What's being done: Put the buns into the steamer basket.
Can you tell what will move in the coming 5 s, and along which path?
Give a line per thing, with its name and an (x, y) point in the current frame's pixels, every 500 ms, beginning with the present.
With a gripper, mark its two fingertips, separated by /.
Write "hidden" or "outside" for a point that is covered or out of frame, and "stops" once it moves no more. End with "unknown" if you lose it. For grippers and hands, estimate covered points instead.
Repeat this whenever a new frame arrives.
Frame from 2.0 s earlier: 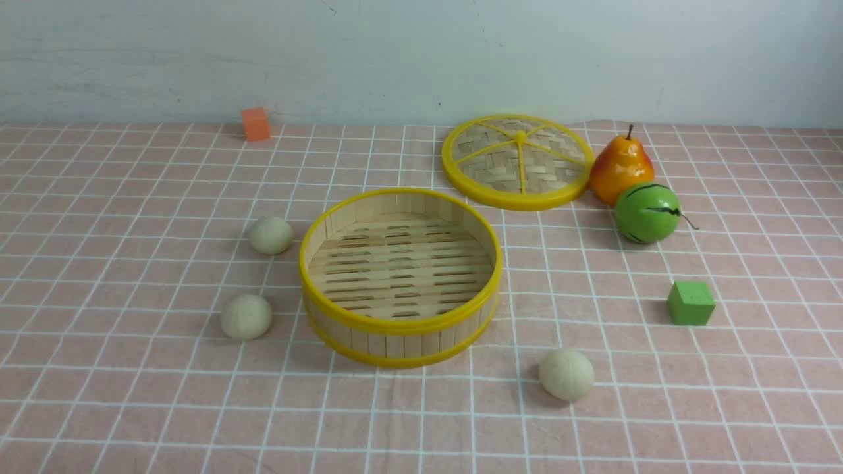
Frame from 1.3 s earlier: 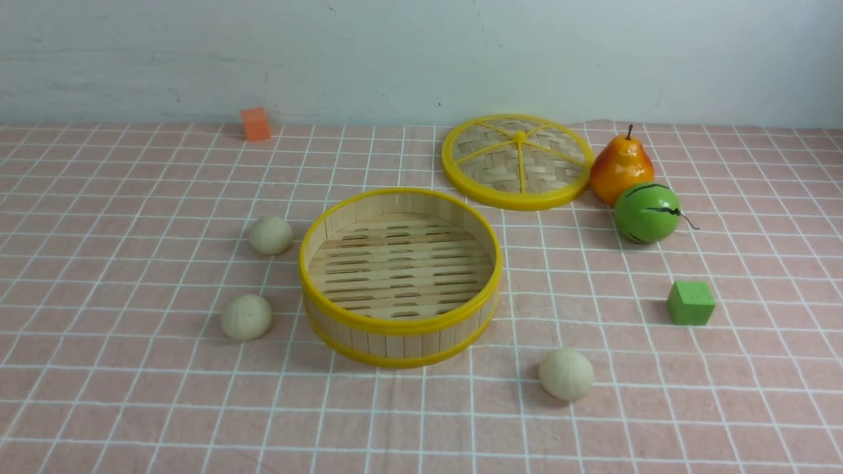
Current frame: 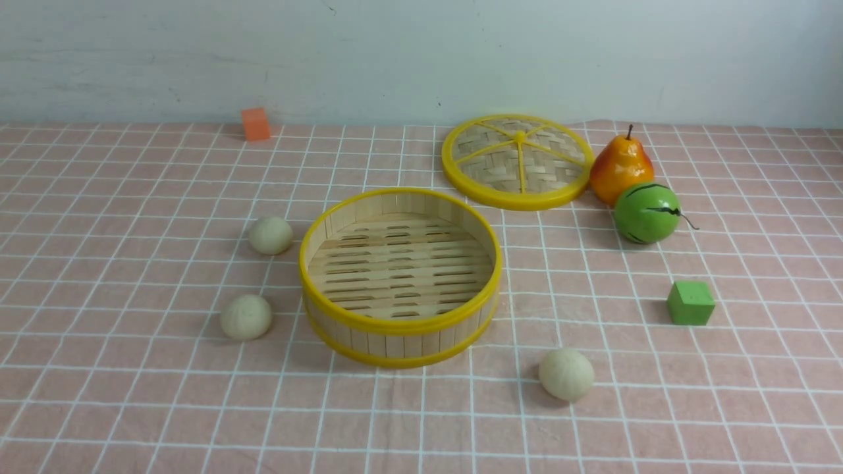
white bun: (246, 316) (246, 316) (246, 316) (246, 316) (246, 316) (246, 316) (246, 316) (246, 316) (246, 316) (246, 304) (365, 271)
robot's left gripper: outside outside outside outside outside (206, 295)/(212, 295) (237, 294)/(262, 296) (267, 163)/(267, 163) (223, 266)/(244, 265) (246, 290)/(248, 290) (362, 258)/(365, 258)
robot's right gripper: outside outside outside outside outside (735, 439)/(737, 439) (711, 432)/(713, 431) (707, 419)/(710, 418) (701, 418)/(706, 417) (693, 417)/(700, 416) (692, 414)/(700, 412)

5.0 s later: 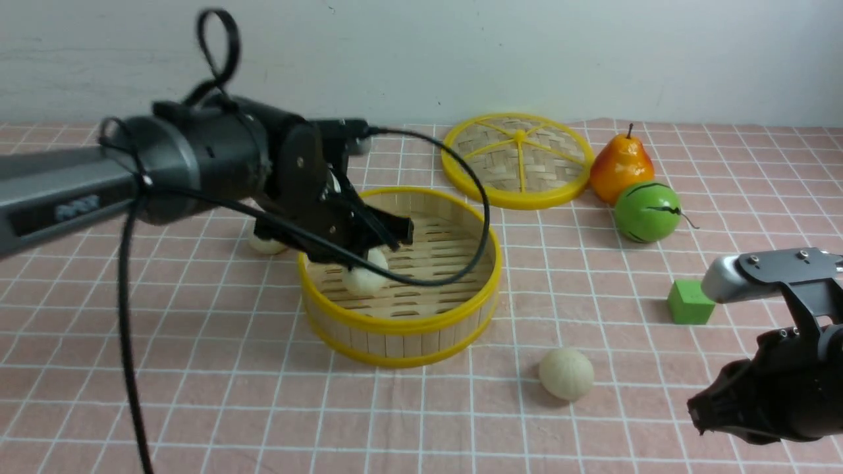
white bun: (270, 234) (270, 234) (271, 233) (323, 211) (394, 190) (407, 230) (410, 238) stops
white bun: (566, 374) (566, 374) (566, 374) (566, 374) (566, 374) (566, 374) (566, 374) (523, 304) (481, 278) (452, 282) (452, 282)
robot's left gripper: (362, 258)/(365, 258) (288, 171)/(339, 173) (257, 223)/(292, 219) (277, 206)/(278, 206) (407, 189)/(408, 189) (358, 205)/(406, 211) (129, 88)/(137, 88) (16, 407)/(16, 407) (46, 453)/(46, 453) (50, 445)/(50, 445) (50, 445)/(50, 445)
robot's right gripper: (692, 414)/(700, 412) (690, 415)/(698, 413) (674, 417)/(683, 416) (671, 416)/(681, 415) (670, 415)/(680, 414) (652, 443)/(678, 436) (577, 360)/(611, 350) (552, 340)/(555, 337) (452, 270)/(457, 262) (447, 224)/(479, 170) (579, 280)/(579, 280)

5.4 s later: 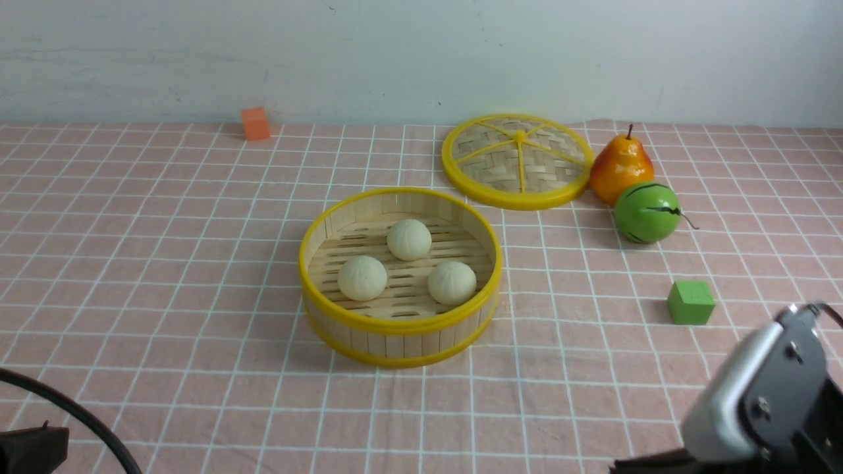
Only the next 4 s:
robot's left gripper: (50, 445)/(51, 445) (50, 445)/(51, 445) (50, 445)/(51, 445) (48, 445)/(52, 446) (48, 445)/(53, 446) outside outside stops

